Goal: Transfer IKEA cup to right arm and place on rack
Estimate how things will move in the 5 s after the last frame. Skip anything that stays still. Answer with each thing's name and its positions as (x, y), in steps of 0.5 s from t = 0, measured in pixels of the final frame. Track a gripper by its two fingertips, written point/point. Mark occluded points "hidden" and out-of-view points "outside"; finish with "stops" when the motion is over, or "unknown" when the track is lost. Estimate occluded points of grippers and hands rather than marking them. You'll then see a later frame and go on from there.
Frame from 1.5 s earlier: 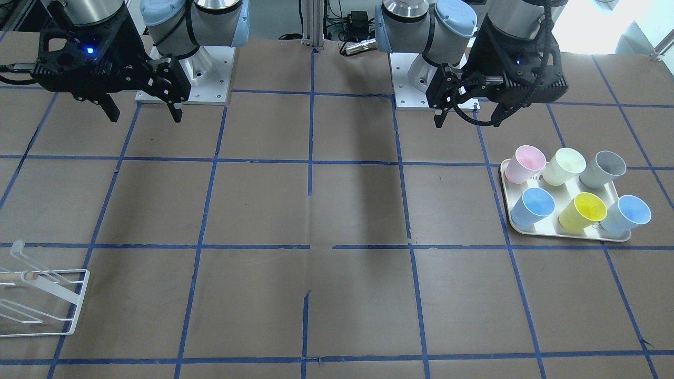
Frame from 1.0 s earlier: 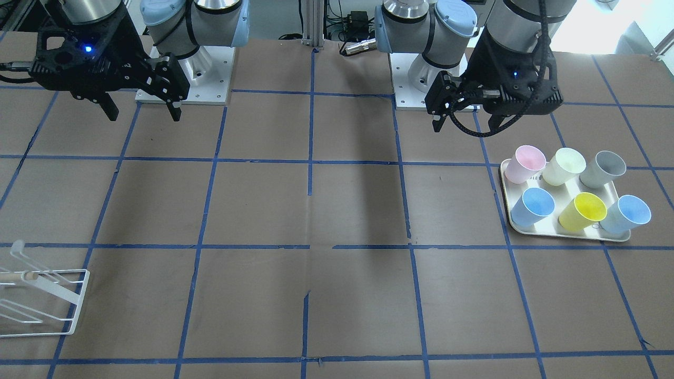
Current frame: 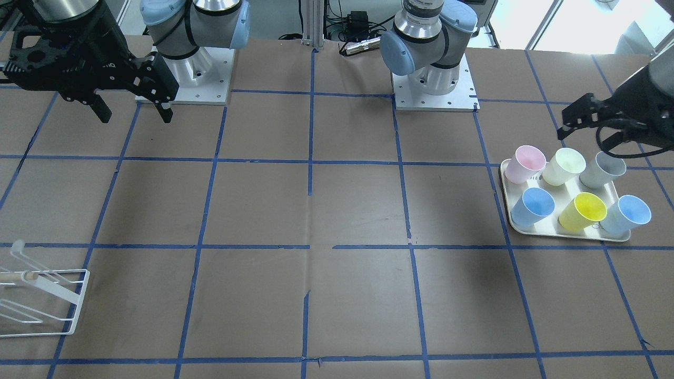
grey plastic cup: (603, 168) (603, 168) (603, 168) (603, 168) (603, 168) (603, 168) (603, 168) (613, 155) (626, 140) (639, 125) (562, 113)
robot's left gripper: (601, 147)/(559, 137) (665, 138)/(626, 125) outside/(641, 144) (651, 167)/(620, 158) (643, 174)/(612, 167) (636, 173)/(606, 166) (626, 172)/(610, 168) (627, 168)/(626, 167) (655, 148)/(654, 148) (666, 128)/(665, 128) (609, 124)/(608, 124)
robot's right gripper: (166, 118)/(111, 118) (170, 116)/(116, 116) (174, 115)/(121, 115) (173, 115)/(119, 116) (172, 115)/(118, 116) (172, 115)/(118, 116) (172, 115)/(119, 116) (171, 115)/(118, 116) (171, 112)/(118, 112) (160, 97)/(112, 96) (135, 82)/(104, 83)

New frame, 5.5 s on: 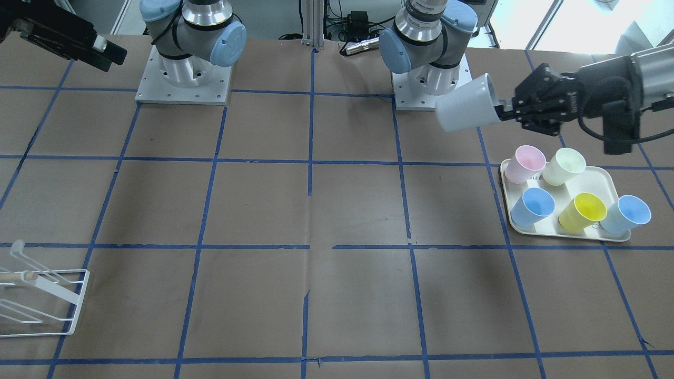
grey plastic cup: (468, 103) (393, 98) (319, 93) (258, 86) (255, 75) (253, 69) stops
robot's left gripper: (485, 117)/(485, 116) (367, 120)/(367, 119) (280, 115)/(281, 114) (269, 103)/(269, 102) (266, 88)/(266, 87) stops
robot's right gripper: (124, 60)/(111, 66) (124, 52)/(126, 63) (139, 54)/(149, 65) (147, 56)/(163, 69) (180, 58)/(190, 75) (195, 57)/(201, 72) (202, 57)/(207, 71) (223, 52)/(224, 68) (229, 56)/(229, 69) (230, 60)/(231, 71) (232, 64)/(233, 73)

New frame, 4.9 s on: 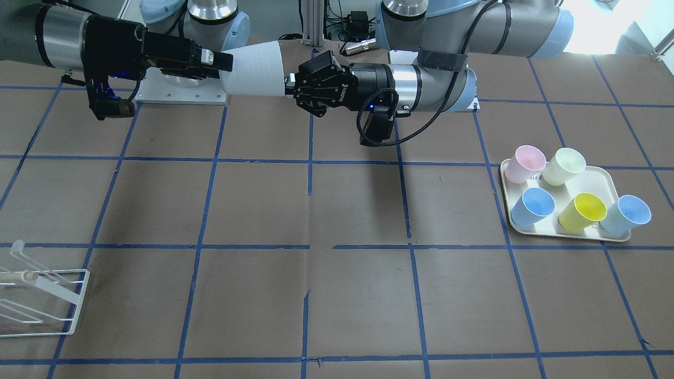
grey plastic cup: (253, 69) (253, 69) (254, 69) (254, 69) (254, 69) (254, 69) (224, 85) (192, 100) (139, 129) (86, 159) (48, 189)
robot's left gripper: (266, 85)/(266, 85) (266, 86)/(266, 85) (266, 85)/(266, 84) (266, 85)/(266, 84) (266, 86)/(266, 84) (267, 93)/(268, 79) (289, 111)/(292, 82) (367, 144)/(373, 119) (425, 153)/(416, 135) (474, 166)/(444, 159) (512, 143)/(461, 138)
robot's right gripper: (231, 63)/(232, 72) (232, 67)/(235, 76) (231, 69)/(234, 77) (232, 69)/(234, 76) (232, 69)/(234, 76) (230, 69)/(232, 77) (207, 76)/(211, 83) (171, 94)/(168, 102) (135, 124)/(118, 130) (82, 152)/(53, 153) (39, 178)/(3, 177)

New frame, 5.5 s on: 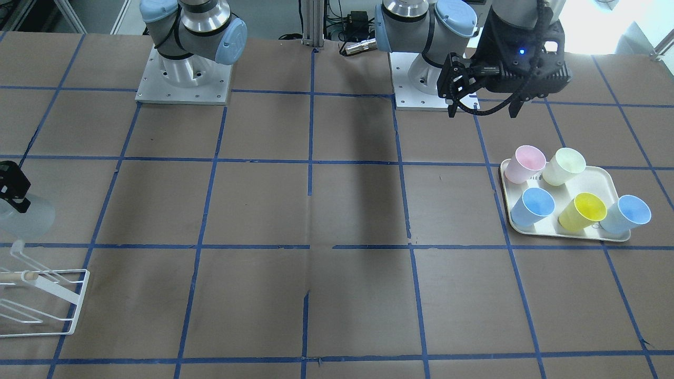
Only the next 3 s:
grey plastic cup: (27, 217) (27, 226) (26, 236) (29, 247) (32, 254) stops
robot's right gripper: (25, 205)/outside (23, 218)/outside (24, 228)/outside (27, 233)/outside (31, 236)/outside (40, 195)/outside (120, 123)/(66, 122)

